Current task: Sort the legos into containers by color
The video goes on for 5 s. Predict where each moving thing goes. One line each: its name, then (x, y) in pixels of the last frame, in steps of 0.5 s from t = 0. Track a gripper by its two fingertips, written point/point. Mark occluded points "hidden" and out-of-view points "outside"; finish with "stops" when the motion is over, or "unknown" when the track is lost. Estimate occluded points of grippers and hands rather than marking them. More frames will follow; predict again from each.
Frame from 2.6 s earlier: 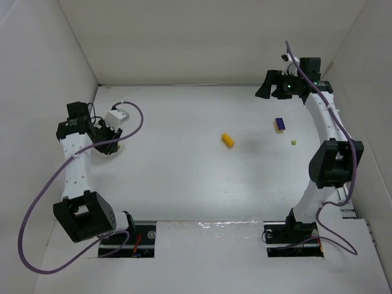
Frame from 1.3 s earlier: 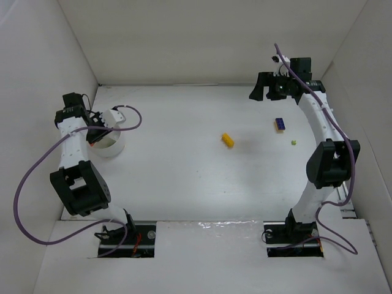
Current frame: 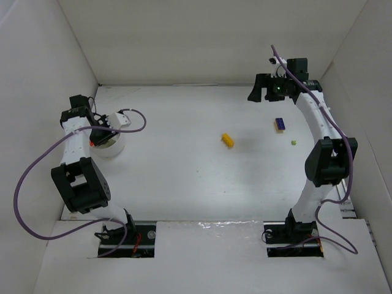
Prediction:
robot's left gripper: (104, 138)/(106, 142) (103, 133)/(107, 142) (97, 94)/(121, 109) (123, 107)/(145, 117) (127, 109)/(150, 119) (128, 111)/(150, 121) (129, 113)/(150, 123) (129, 114)/(151, 124) (131, 118)/(152, 128) (148, 119)/(164, 135) (166, 121)/(176, 135)
robot's right gripper: (248, 98)/(264, 97) (250, 98)/(266, 97) (283, 85)/(302, 87) (298, 130)/(310, 132) (292, 139)/(302, 141) (289, 141)/(299, 142) (291, 142)/(301, 143) (293, 142)/(301, 143) (298, 143)/(300, 143) (267, 121)/(269, 121) (204, 128)/(204, 128)

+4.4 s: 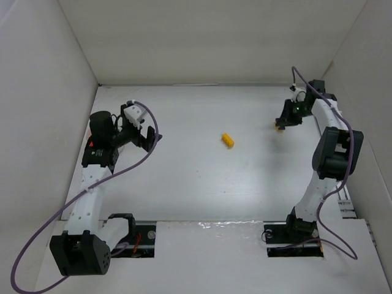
robot's left gripper: (144, 120)/(162, 135) (163, 121)/(174, 135) (179, 123)/(187, 138) (180, 123)/(187, 134) (180, 122)/(186, 132) (181, 122)/(187, 131) (183, 121)/(188, 128) (185, 120)/(188, 126) (184, 120)/(188, 126) (185, 122)/(187, 125) (179, 124)/(182, 127)
robot's right gripper: (277, 125)/(278, 126) (209, 127)/(209, 127) (188, 127)/(188, 127) (186, 123)/(186, 124) (185, 124)/(185, 124) (184, 125)/(184, 125) (183, 125)/(183, 126) (182, 125)/(183, 126) (182, 125)/(183, 126) (183, 125)/(183, 125) (196, 111)/(197, 115)

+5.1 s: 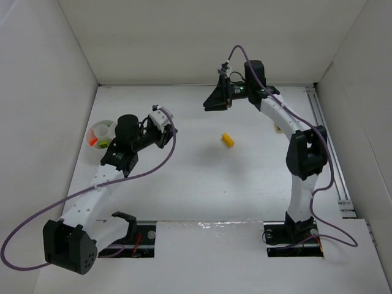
robot's left gripper: (174, 126)/(177, 129) (130, 136)/(134, 137) (112, 140)/(116, 139) (106, 139)/(110, 138) (104, 136)/(107, 135) (101, 137)/(105, 136) (101, 139)/(104, 138) (98, 141)/(107, 137) (102, 134)/(112, 131) (104, 124)/(126, 123) (105, 124)/(127, 126)
robot's right gripper: (203, 105)/(205, 109) (213, 107)/(221, 107) (218, 108)/(226, 108) (218, 108)/(227, 108) (217, 109)/(226, 109) (217, 109)/(226, 109) (217, 110)/(226, 109) (217, 110)/(226, 109) (219, 110)/(228, 110) (233, 133)/(249, 131) (225, 143)/(237, 138)

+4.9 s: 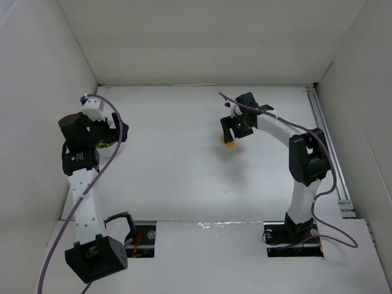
yellow lego brick: (228, 140) (230, 140) (214, 137) (185, 131) (175, 133) (174, 133) hidden hidden (154, 125) (124, 129) hidden
robot's left gripper: (105, 124)/(127, 125) (106, 123)/(128, 124) (134, 130)/(148, 130) (156, 127)/(165, 126) (165, 127)/(173, 126) (171, 131)/(177, 131) (171, 131)/(176, 131) (172, 130)/(175, 131) (146, 121)/(152, 121) (113, 127)/(121, 126) (109, 125)/(116, 124)
robot's right gripper: (225, 142)/(238, 137) (228, 143)/(232, 141) (213, 134)/(216, 131) (186, 137)/(188, 133) (176, 139)/(178, 135) (174, 139)/(176, 134) (175, 137)/(177, 133) (174, 140)/(179, 130) (181, 145)/(190, 130) (196, 132)/(207, 120) (201, 128)/(212, 117)

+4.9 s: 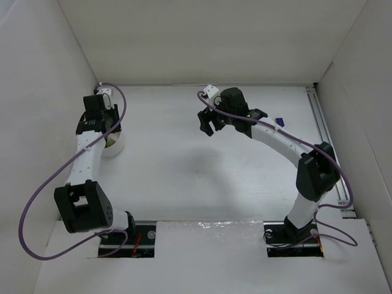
robot's left gripper: (110, 126)/(117, 126) (108, 125)/(116, 124) (109, 125)/(116, 124) (103, 124)/(119, 122) (101, 120)/(116, 118) (98, 125)/(113, 121) (100, 129)/(112, 124) (103, 129)/(113, 125) (106, 128)/(112, 125) (102, 125)/(109, 122) (106, 122)/(113, 121)
robot's right gripper: (200, 128)/(212, 117) (201, 128)/(212, 117) (200, 127)/(212, 116) (202, 125)/(214, 115) (210, 119)/(223, 112) (209, 119)/(222, 111) (209, 118)/(222, 111) (208, 119)/(221, 112) (207, 119)/(220, 112) stops

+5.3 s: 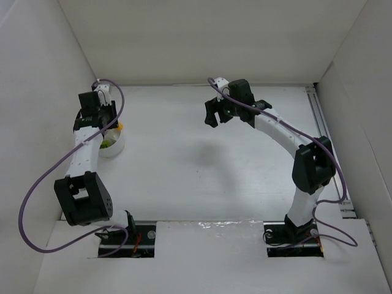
robot's left gripper: (108, 122)/(115, 121) (104, 122)/(111, 122) (105, 122)/(113, 123) (107, 123)/(114, 123) (106, 123)/(115, 123) (108, 117)/(122, 117) (118, 99)/(139, 100) (118, 102)/(139, 104) (119, 103)/(140, 105) stops
robot's right gripper: (205, 121)/(218, 113) (205, 122)/(218, 114) (205, 121)/(217, 113) (205, 121)/(217, 113) (205, 121)/(218, 113) (211, 117)/(223, 112) (266, 103)/(280, 105) (273, 119)/(287, 120) (276, 123)/(289, 124) (278, 124)/(288, 124) (278, 125)/(284, 125)

